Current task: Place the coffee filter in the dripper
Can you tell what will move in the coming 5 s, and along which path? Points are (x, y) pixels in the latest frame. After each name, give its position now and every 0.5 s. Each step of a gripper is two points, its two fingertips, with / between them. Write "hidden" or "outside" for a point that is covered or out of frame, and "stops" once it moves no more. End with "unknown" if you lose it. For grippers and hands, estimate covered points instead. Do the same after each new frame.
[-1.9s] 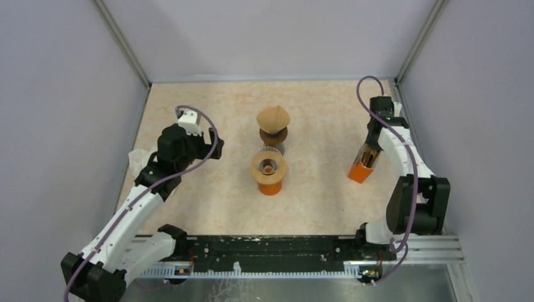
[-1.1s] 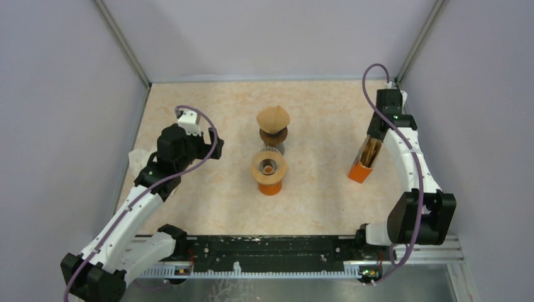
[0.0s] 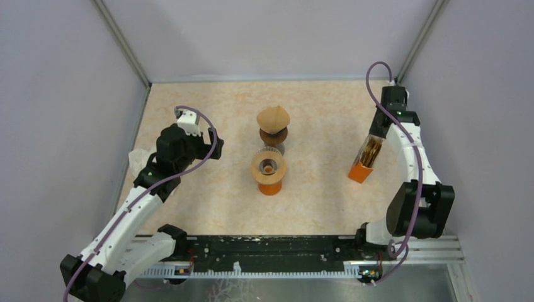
brown paper coffee filter: (370, 154) (370, 154) (370, 154) (370, 153) (371, 150) (358, 146) (329, 147) (301, 154) (290, 157) (282, 158) (278, 160)
robot's left gripper: (199, 138)/(222, 141) (199, 138)/(222, 141) (199, 138)/(222, 141) (200, 138)/(223, 141) (209, 135)/(231, 141) (235, 144)/(253, 152) (258, 155)/(276, 165) (266, 149)/(286, 163) (255, 132)/(271, 149) (270, 132)/(275, 150) (272, 141)/(273, 150)
robot's right gripper: (376, 133)/(381, 134) (377, 135)/(381, 136) (377, 138)/(380, 139) (378, 139)/(378, 139) (382, 131)/(382, 131) (368, 122)/(369, 122) (337, 130)/(337, 130) (306, 136)/(307, 136) (292, 139)/(292, 139) (283, 138)/(283, 138) (277, 140)/(277, 140)

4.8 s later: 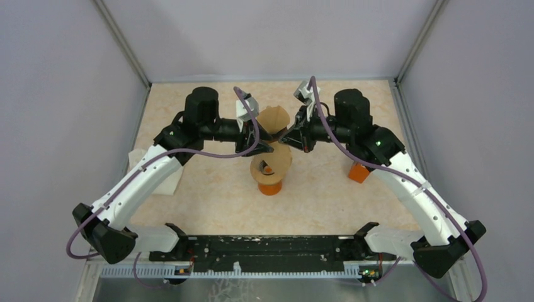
brown paper coffee filter: (279, 159) (275, 160) (269, 163) (263, 158) (262, 156) (262, 156) (266, 153) (271, 150) (277, 146) (283, 144) (283, 144)
robot's left gripper: (272, 138)/(273, 149) (273, 145)/(273, 152) (273, 149)/(273, 149) (263, 146)/(263, 146) (260, 145)/(260, 145) (261, 145)/(261, 145) (261, 146)/(261, 146) (261, 141)/(261, 147) (254, 125)/(261, 140) (242, 126)/(258, 134) (245, 130)/(266, 135)
robot's right gripper: (279, 139)/(279, 139) (274, 142)/(274, 141) (272, 141)/(273, 140) (284, 143)/(288, 136) (283, 152)/(285, 145) (277, 156)/(279, 148) (269, 156)/(270, 152) (272, 154)/(272, 154) (281, 149)/(282, 148) (292, 146)/(292, 146) (289, 149)/(289, 149)

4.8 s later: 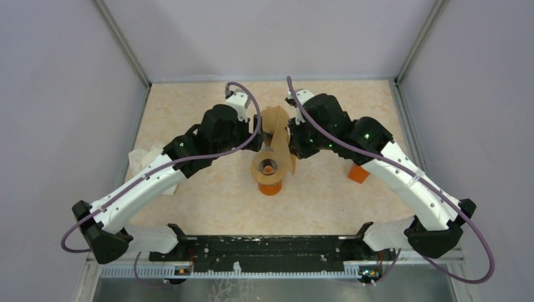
brown paper coffee filter: (283, 143) (284, 146) (281, 145) (279, 145) (277, 144) (273, 145) (269, 147) (267, 150) (267, 153) stops
robot's left gripper: (244, 129)/(265, 135) (251, 132)/(272, 137) (257, 134)/(276, 138) (266, 136)/(285, 140) (261, 140)/(277, 143) (263, 142)/(272, 144) (261, 144)/(261, 144) (254, 151)/(254, 151) (253, 152)/(253, 152) stops

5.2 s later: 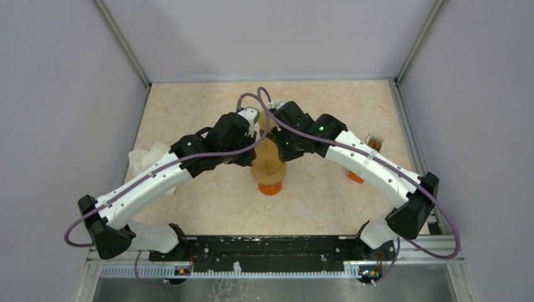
robot's left gripper: (255, 156)/(255, 156) (261, 156)/(261, 156) (259, 157)/(259, 157) (254, 158)/(254, 158) (253, 158)/(255, 158) (249, 157)/(256, 160) (248, 160)/(257, 163) (248, 159)/(258, 162) (244, 151)/(262, 156) (244, 146)/(262, 151) (241, 148)/(258, 152)
robot's right gripper: (280, 157)/(284, 155) (273, 150)/(280, 147) (278, 145)/(278, 145) (281, 148)/(281, 148) (280, 151)/(281, 151) (279, 154)/(285, 152) (279, 158)/(286, 155) (278, 158)/(287, 154) (277, 157)/(288, 153) (275, 162)/(287, 158) (274, 166)/(287, 161)

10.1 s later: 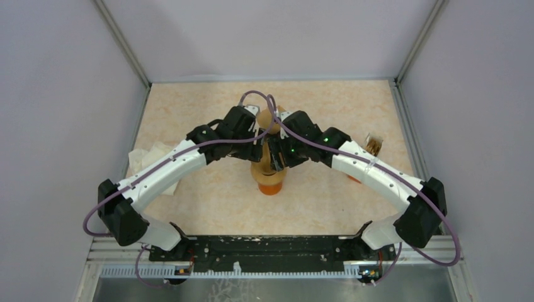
robot's left gripper: (242, 150)/(261, 155) (243, 149)/(262, 154) (242, 149)/(262, 153) (241, 149)/(261, 153) (241, 149)/(261, 154) (241, 149)/(261, 154) (243, 150)/(262, 155) (243, 150)/(263, 155) (241, 145)/(263, 150) (211, 134)/(234, 135) (170, 145)/(196, 142)
robot's right gripper: (272, 166)/(286, 160) (272, 164)/(287, 158) (272, 165)/(287, 159) (273, 169)/(288, 163) (273, 169)/(288, 163) (276, 160)/(292, 155) (276, 160)/(292, 155) (276, 159)/(292, 155) (278, 156)/(295, 151) (309, 136)/(332, 134) (348, 140)/(377, 143)

